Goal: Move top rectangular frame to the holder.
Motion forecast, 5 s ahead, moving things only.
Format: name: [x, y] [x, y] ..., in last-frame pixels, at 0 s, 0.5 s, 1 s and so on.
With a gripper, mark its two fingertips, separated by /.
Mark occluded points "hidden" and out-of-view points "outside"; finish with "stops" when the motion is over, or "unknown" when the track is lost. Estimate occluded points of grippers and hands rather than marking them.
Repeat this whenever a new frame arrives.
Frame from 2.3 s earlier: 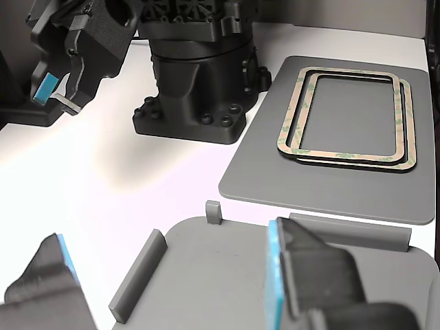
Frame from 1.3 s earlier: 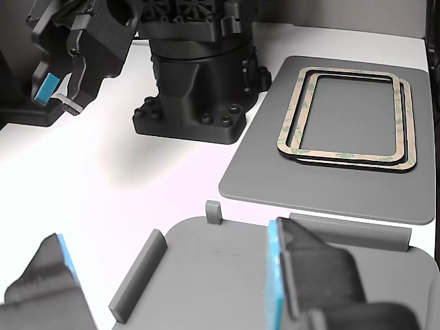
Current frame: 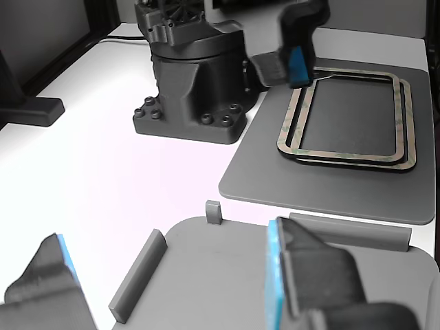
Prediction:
tan rectangular frame: [346, 113] [346, 113] [346, 113] [346, 113] [346, 113] [346, 113] [349, 112] [353, 112] [377, 91] [407, 66] [389, 104]
left gripper: [299, 87]/[313, 80] [323, 107]/[335, 95] [348, 127]/[357, 110] [372, 148]/[378, 124] [366, 155]/[373, 134] [360, 163]/[368, 144] [358, 162]/[365, 146] [357, 160]/[362, 149] [356, 132]/[365, 124] [355, 97]/[369, 92] [297, 123]/[314, 121]

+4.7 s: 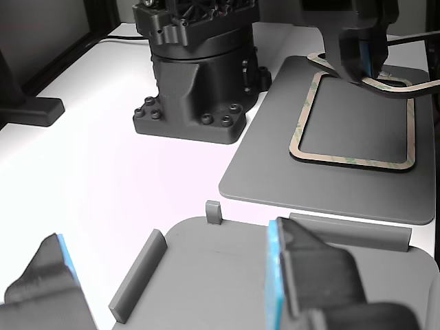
tan rectangular frame: [419, 56] [370, 136] [320, 217] [294, 271] [288, 288] [286, 291] [284, 294] [284, 296] [285, 297] [286, 301] [287, 302]
left gripper: [355, 82]/[371, 79] [259, 150]/[276, 149] [163, 217]/[182, 219] [119, 269]/[139, 274] [116, 289]/[135, 294] [117, 292]/[136, 297] [118, 295]/[137, 300] [119, 297]/[138, 302] [106, 285]/[136, 299] [83, 266]/[132, 293] [47, 210]/[94, 236]

